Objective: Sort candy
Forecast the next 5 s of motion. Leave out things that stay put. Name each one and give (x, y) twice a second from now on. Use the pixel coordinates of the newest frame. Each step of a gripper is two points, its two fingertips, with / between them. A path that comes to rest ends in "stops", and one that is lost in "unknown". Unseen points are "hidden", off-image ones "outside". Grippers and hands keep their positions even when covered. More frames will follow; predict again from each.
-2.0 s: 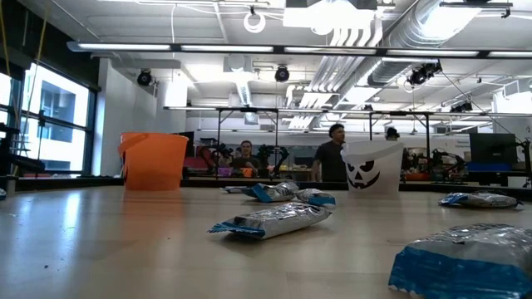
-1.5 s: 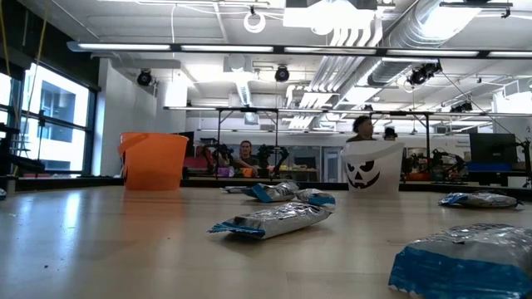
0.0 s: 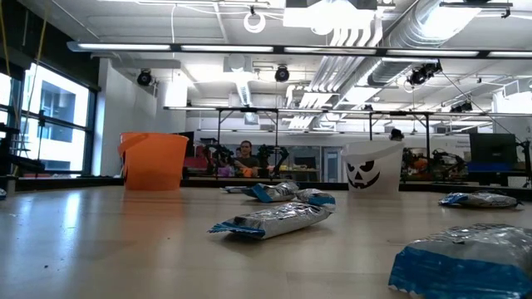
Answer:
small dark wrapped candy: hidden hidden hidden hidden (166, 38) (164, 77) (166, 118) hidden hidden hidden hidden
robot's left gripper: outside outside outside outside (173, 41)/(174, 40) (167, 80)/(169, 80) (169, 123)/(171, 123) (163, 126)/(169, 126) (162, 116)/(168, 109) (154, 68)/(158, 51) (62, 30)/outside

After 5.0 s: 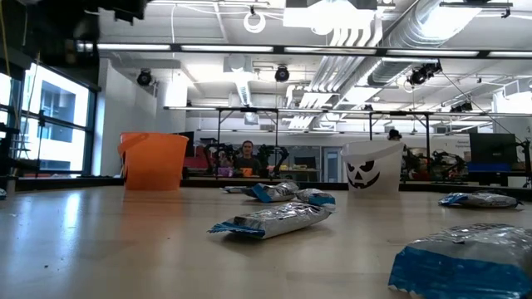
robot's left gripper: (62, 30)/outside outside outside outside outside outside outside outside outside outside outside

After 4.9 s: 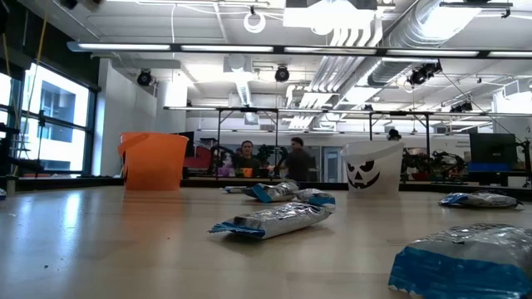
small reddish wrapped candy: hidden hidden hidden (185, 104) (169, 116) hidden hidden hidden hidden hidden hidden
robot's left gripper: outside (182, 16)/(183, 14) (216, 66)/(218, 65) (190, 100)/(192, 99) (159, 118)/(161, 118) (156, 120)/(163, 121) (165, 119)/(172, 118) (202, 109)/(206, 100) (222, 109)/(225, 97) (221, 74)/(219, 52) (280, 26)/outside

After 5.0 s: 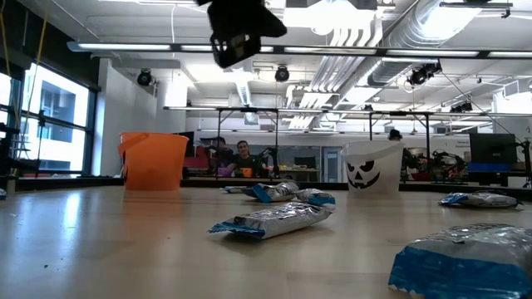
silver and blue snack bar: (476, 262) (476, 262) (476, 262) (476, 262) (476, 262) (476, 262) (476, 262) (506, 273) (500, 272) (470, 265) (435, 257)
robot's left gripper: (280, 26)/outside (369, 6)/outside (432, 23)/outside outside outside outside outside outside outside outside outside

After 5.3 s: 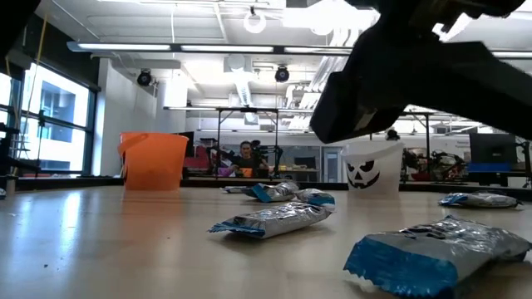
silver and blue snack bar: (434, 255) (434, 255) (434, 255) (434, 255) (434, 255) (414, 253) (414, 253) (414, 253) (414, 253) (414, 253) (403, 250)

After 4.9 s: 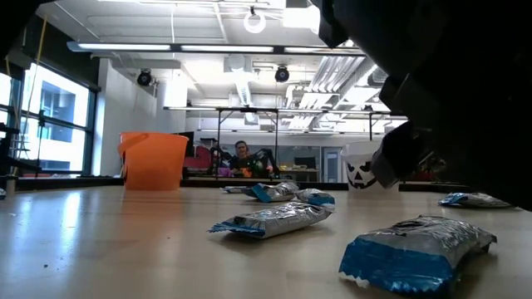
silver and blue snack bar: (414, 253) (359, 236) (330, 231) (308, 228) stops
flat dark wrapped candy: hidden (476, 242) hidden hidden hidden (161, 56) (167, 92) (171, 125) hidden hidden hidden
robot's left gripper: outside (524, 242)/(530, 242) (419, 14)/(421, 11) outside (207, 8)/(206, 8) (166, 56)/(166, 56) (170, 92)/(171, 92) (173, 125)/(176, 125) (168, 129)/(175, 128) (180, 89)/(186, 83) (173, 47)/(175, 33)

